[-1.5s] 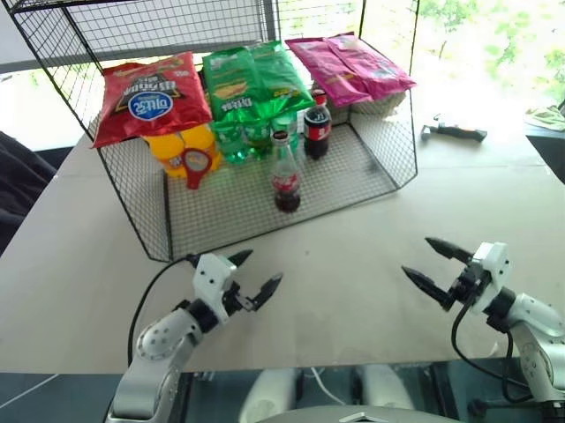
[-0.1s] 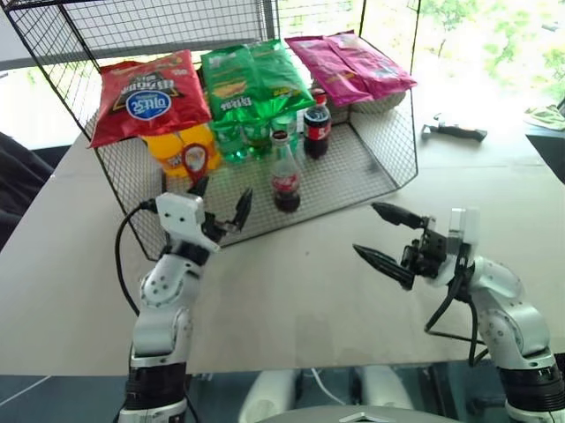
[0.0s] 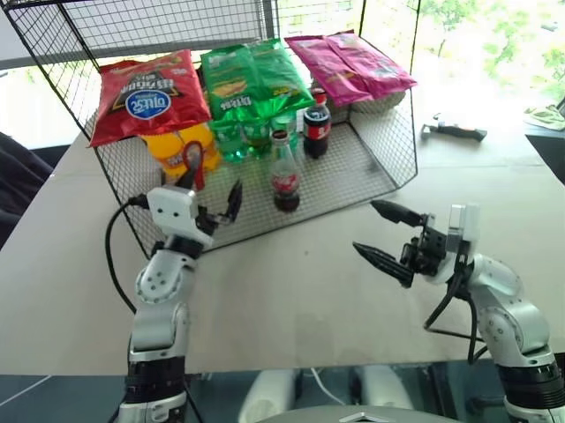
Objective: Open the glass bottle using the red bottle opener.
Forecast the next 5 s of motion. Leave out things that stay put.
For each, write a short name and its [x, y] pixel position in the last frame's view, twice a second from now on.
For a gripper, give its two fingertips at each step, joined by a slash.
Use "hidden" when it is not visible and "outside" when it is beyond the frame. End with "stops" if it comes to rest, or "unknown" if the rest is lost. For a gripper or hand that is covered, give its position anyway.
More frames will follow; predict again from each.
left gripper: [197, 160]/[240, 179] [176, 157]/[224, 171] [156, 154]/[209, 163] [185, 154]/[193, 155] [184, 156]/[192, 157] [179, 155]/[186, 156] [176, 156]/[183, 157] [176, 154]/[180, 155] [173, 154]/[176, 156] [179, 155]/[183, 157] [189, 155]/[195, 157]
right gripper: [370, 202]/[352, 242] [371, 203]/[353, 244] [372, 205]/[354, 246] [373, 204]/[354, 244] [373, 201]/[353, 240] [371, 195]/[352, 237] [369, 194]/[351, 236] [370, 195]/[351, 238] [366, 193]/[345, 236] [363, 190]/[341, 234] [363, 190]/[341, 234]

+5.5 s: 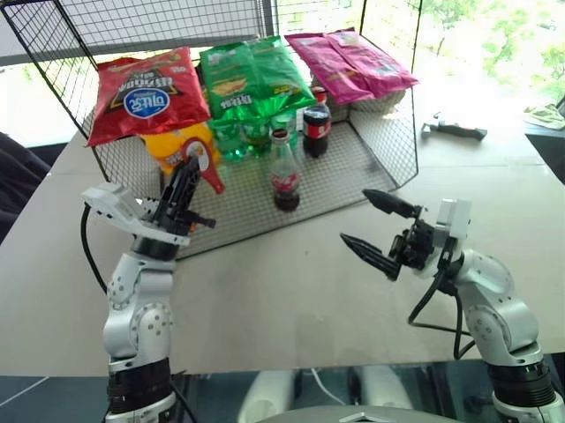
red bottle opener: [201, 163] [204, 153] [199, 146] [251, 180] [301, 197] [312, 208] [313, 210] [311, 207] [349, 190] [394, 168] [398, 160]
left gripper: [191, 156]/[196, 158] [192, 146]/[198, 148] [185, 139]/[189, 141] [239, 173]/[244, 175] [290, 184]/[293, 188] [301, 197]/[304, 199] [303, 199]/[305, 203] [303, 206]/[305, 210] [283, 187]/[298, 197] [256, 162]/[287, 177] [263, 153]/[296, 170]
right gripper: [362, 190]/[340, 234] [361, 190]/[339, 232] [363, 189]/[339, 231] [358, 195]/[335, 235] [320, 235]/[306, 269] [293, 243]/[283, 271] [299, 242]/[298, 247] [297, 240]/[297, 244] [335, 216]/[332, 220] [380, 185]/[375, 189] [385, 174]/[379, 176]

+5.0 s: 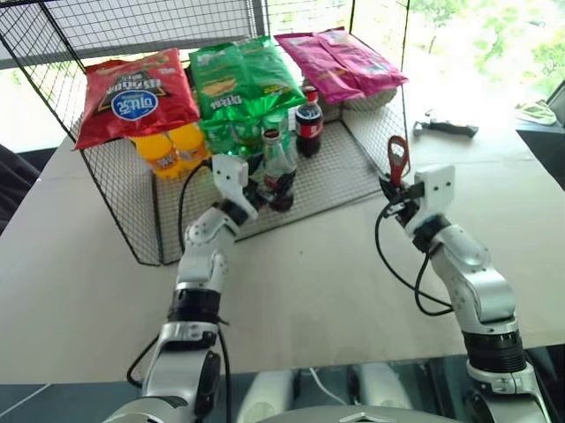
red bottle opener: [398, 160] [395, 158] [394, 161] [396, 160] [395, 160] [395, 161] [394, 160] [375, 172] [356, 184] [339, 192] [331, 191]
glass cola bottle: [278, 174] [281, 175] [290, 181] [314, 222] stops
red bottle cap: [273, 133] [275, 136] [280, 139] [313, 183] [318, 191] stops
left gripper: [263, 153]/[296, 170] [275, 160]/[308, 174] [288, 167]/[322, 181] [311, 206]/[348, 228] [312, 202]/[350, 234] [327, 182]/[354, 219] [326, 178]/[354, 215] [323, 181]/[351, 211] [320, 185]/[348, 207] [318, 188]/[345, 204] [317, 189]/[344, 204]
right gripper: [385, 174]/[379, 176] [386, 169]/[379, 172] [386, 173]/[379, 175] [388, 173]/[381, 175] [388, 173]/[380, 175] [387, 172]/[380, 174] [385, 171]/[378, 174] [370, 173]/[364, 179] [355, 176]/[351, 185] [343, 175]/[339, 188] [339, 172]/[334, 180]

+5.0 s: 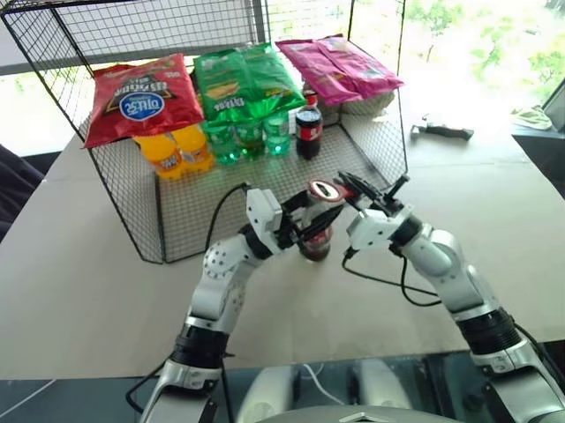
red bottle opener: [331, 191] [323, 191] [329, 192] [329, 193] [329, 191] [334, 188] [334, 185] [344, 155] [348, 147] stops
red bottle cap: [318, 188] [316, 190] [317, 190] [317, 190] [318, 190] [322, 188] [324, 187] [326, 186] [323, 217] [318, 269] [324, 378]
left gripper: [317, 189]/[344, 204] [313, 191]/[342, 204] [315, 191]/[343, 205] [315, 191]/[343, 206] [316, 191]/[344, 205] [319, 190]/[345, 205] [319, 187]/[347, 202] [321, 185]/[349, 201] [323, 185]/[348, 202] [325, 185]/[344, 204] [322, 182]/[350, 216]
right gripper: [339, 172]/[334, 180] [330, 170]/[327, 179] [337, 173]/[334, 181] [335, 175]/[332, 182] [336, 173]/[332, 180] [340, 166]/[337, 174] [341, 161]/[339, 169] [360, 123]/[353, 131] [365, 114]/[357, 123] stops

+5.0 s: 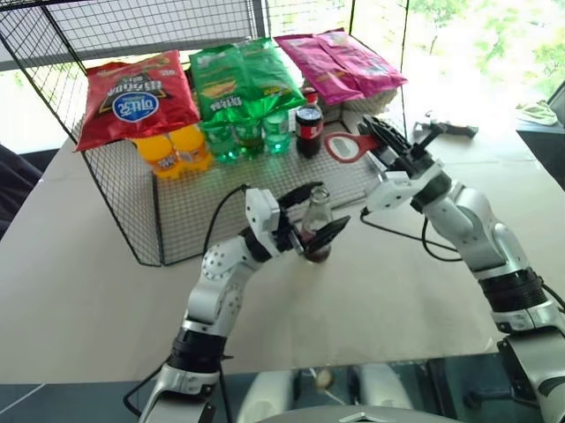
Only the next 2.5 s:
red bottle opener: [351, 145] [357, 145] [371, 179] [385, 213] [387, 236] [388, 239]
left gripper: [322, 182]/[350, 216] [315, 195]/[344, 230] [291, 206]/[321, 238] [268, 217]/[298, 246] [241, 235]/[272, 262] [223, 263]/[254, 287]
right gripper: [365, 115]/[358, 124] [371, 120]/[364, 128] [376, 169]/[369, 175] [381, 218]/[374, 223] [398, 248]/[386, 259] [423, 248]/[403, 269]

